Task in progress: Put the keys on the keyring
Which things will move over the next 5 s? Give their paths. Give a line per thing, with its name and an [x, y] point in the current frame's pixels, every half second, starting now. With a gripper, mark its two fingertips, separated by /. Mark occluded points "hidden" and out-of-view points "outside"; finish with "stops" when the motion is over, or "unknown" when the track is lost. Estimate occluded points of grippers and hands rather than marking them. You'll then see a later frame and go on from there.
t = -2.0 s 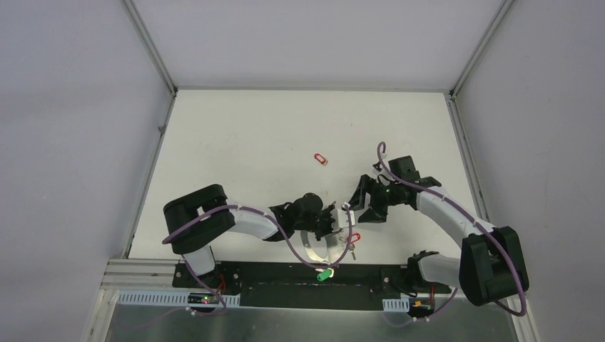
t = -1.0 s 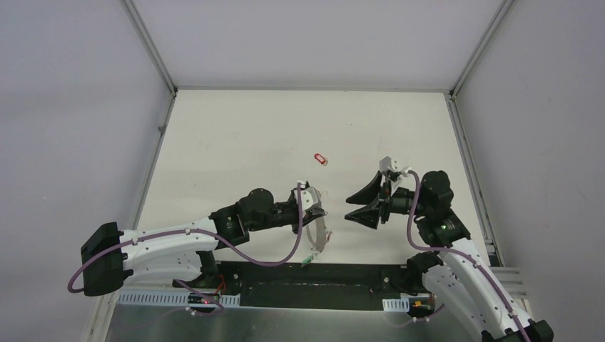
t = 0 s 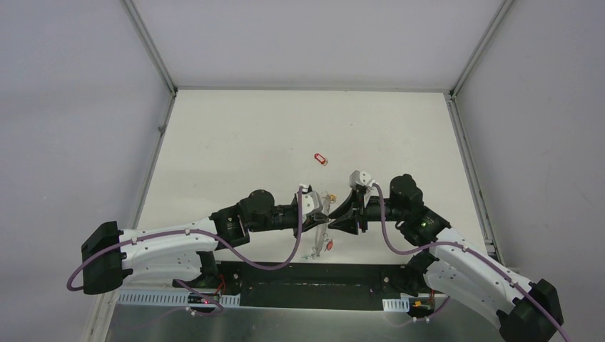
large metal keyring with tagged keys: [322, 226] [324, 229] [329, 227] [338, 232] [347, 235] [349, 237] [349, 237] [348, 237] [344, 235] [339, 233] [335, 233]
key with red tag: [320, 159] [320, 159] [320, 159] [320, 159] hidden [320, 159] [324, 160] [326, 164] [320, 177] [313, 192] [308, 216]
robot's left gripper: [330, 218]/[330, 218] [330, 217]/[330, 217] [325, 196]/[334, 215] [311, 166]/[329, 174] [328, 163]/[341, 166] [325, 154]/[335, 157] [327, 155]/[331, 156] [333, 159]/[333, 159] [323, 170]/[323, 170] [312, 179]/[312, 179] [311, 211]/[311, 211]
robot's right gripper: [327, 225]/[328, 217] [327, 221]/[327, 220] [329, 219]/[329, 219] [341, 224]/[341, 224] [349, 231]/[349, 231] [350, 232]/[350, 232] [350, 232]/[350, 232] [350, 232]/[350, 232] [350, 231]/[350, 231] [343, 227]/[343, 227] [336, 226]/[336, 226]

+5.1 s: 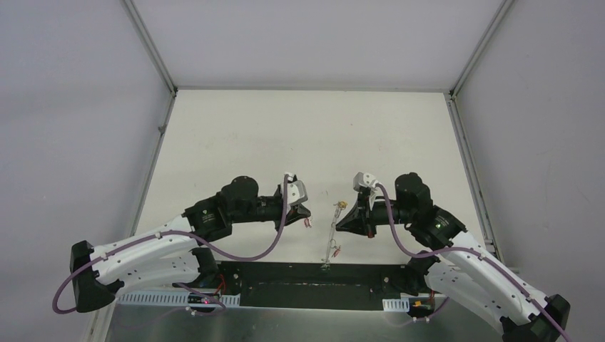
robot's left gripper: [312, 212]/[312, 212] [326, 219]/[326, 219] [332, 225]/[332, 225] [332, 222]/[332, 222] [330, 217]/[330, 217] [333, 222]/[333, 222] [336, 226]/[336, 226] [334, 222]/[334, 222] [333, 223]/[333, 223] [335, 227]/[335, 227] [335, 228]/[335, 228]

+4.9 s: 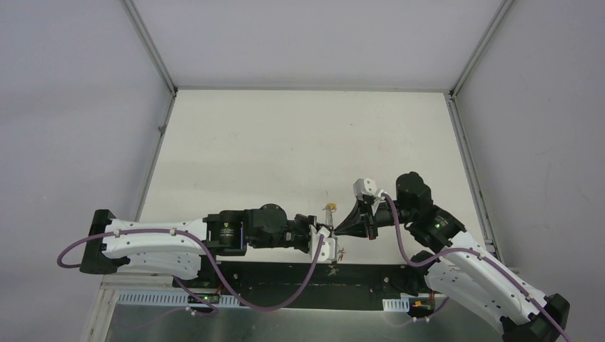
large metal keyring with tagged keys: [331, 236] [332, 236] [332, 236] [332, 235] [333, 234] [334, 234] [335, 234] [322, 232] [307, 232] stops
key with red tag: hidden hidden hidden hidden [329, 234] [329, 235] [330, 236] [320, 233] hidden [296, 235] [298, 235]
robot's left gripper: [335, 228]/[335, 228] [331, 229]/[331, 229] [329, 227]/[329, 230] [325, 222]/[327, 233] [329, 223]/[332, 230] [334, 227]/[336, 232] [335, 229]/[335, 229] [325, 226]/[325, 226] [311, 228]/[311, 228] [305, 229]/[305, 229] [305, 230]/[305, 230]
robot's right gripper: [334, 231]/[334, 231] [334, 230]/[334, 230] [334, 229]/[334, 229] [334, 228]/[334, 228] [335, 229]/[335, 229] [335, 229]/[335, 229] [334, 229]/[334, 229] [336, 233]/[334, 216] [325, 224]/[324, 214] [308, 232]/[308, 223] [305, 227]/[305, 223]

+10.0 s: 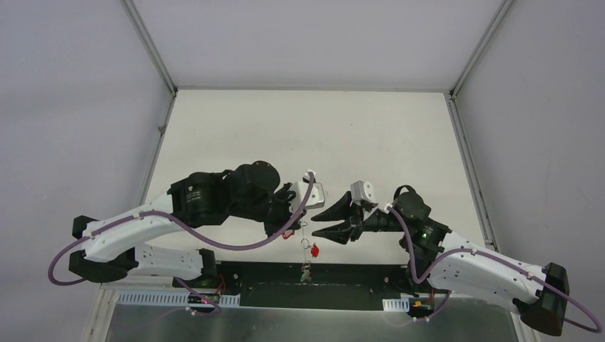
large metal keyring with tagged keys: [304, 233] [293, 231] [292, 232] [292, 233] [292, 235] [293, 237] [295, 238] [294, 234] [293, 232] [284, 234] [282, 234]
key with red tag: [288, 233] [275, 238] [275, 238] [275, 239] [280, 239] [288, 238] [287, 241] [285, 238] [281, 235] [270, 237] [268, 236]
robot's left gripper: [303, 226]/[303, 226] [292, 232]/[292, 232] [289, 234]/[289, 234] [292, 233]/[292, 233] [291, 225]/[294, 236] [284, 221]/[287, 232] [297, 231]/[297, 231] [297, 228]/[297, 228] [290, 228]/[290, 228] [286, 231]/[286, 231] [283, 231]/[283, 231]
robot's right gripper: [311, 232]/[311, 220] [303, 227]/[302, 218] [296, 231]/[295, 224] [293, 231]/[292, 229] [293, 231]/[293, 231] [294, 231]/[294, 231] [295, 232]/[295, 232] [298, 235]/[297, 218] [299, 233]/[299, 216] [295, 230]/[294, 220] [286, 231]/[286, 224]

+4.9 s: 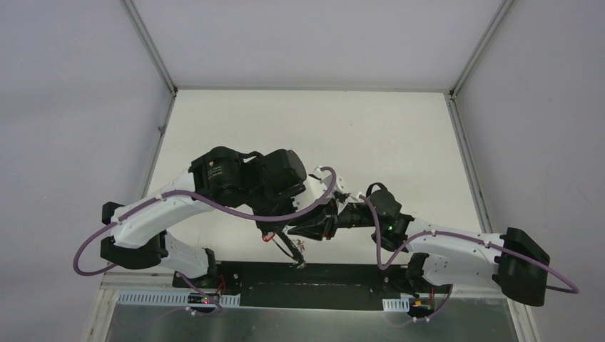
key with red tag: [268, 236] [266, 237] [266, 238] [267, 240] [268, 239] [277, 239] stops
robot's left gripper: [283, 231]/[283, 231] [281, 231]/[281, 231] [280, 232]/[280, 232] [281, 233]/[281, 233] [282, 232]/[282, 232] [272, 222]/[276, 234] [275, 224]/[277, 235] [282, 230]/[282, 233] [279, 234]/[279, 234] [281, 235]/[281, 235] [272, 228]/[273, 235]

